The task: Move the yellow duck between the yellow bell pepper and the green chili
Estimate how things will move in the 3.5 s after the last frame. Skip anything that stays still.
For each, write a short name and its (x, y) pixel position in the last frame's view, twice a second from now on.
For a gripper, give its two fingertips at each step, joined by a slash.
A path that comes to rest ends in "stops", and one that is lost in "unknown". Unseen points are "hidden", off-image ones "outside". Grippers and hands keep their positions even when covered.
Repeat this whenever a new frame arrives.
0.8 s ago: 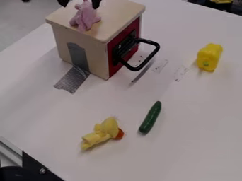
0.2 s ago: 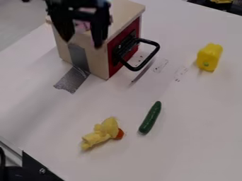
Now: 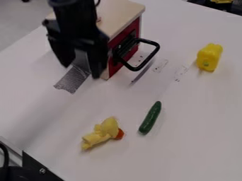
yellow plush duck: (104, 133) (104, 135) (104, 136) (102, 135) (104, 117) (114, 75) (164, 66) (172, 87)
black robot gripper: (66, 67)/(96, 78) (60, 118)/(84, 138) (64, 132)/(82, 151) (72, 142)/(80, 149) (74, 128)/(80, 132) (83, 89)/(89, 92) (137, 79)/(143, 82) (149, 98)/(155, 101)

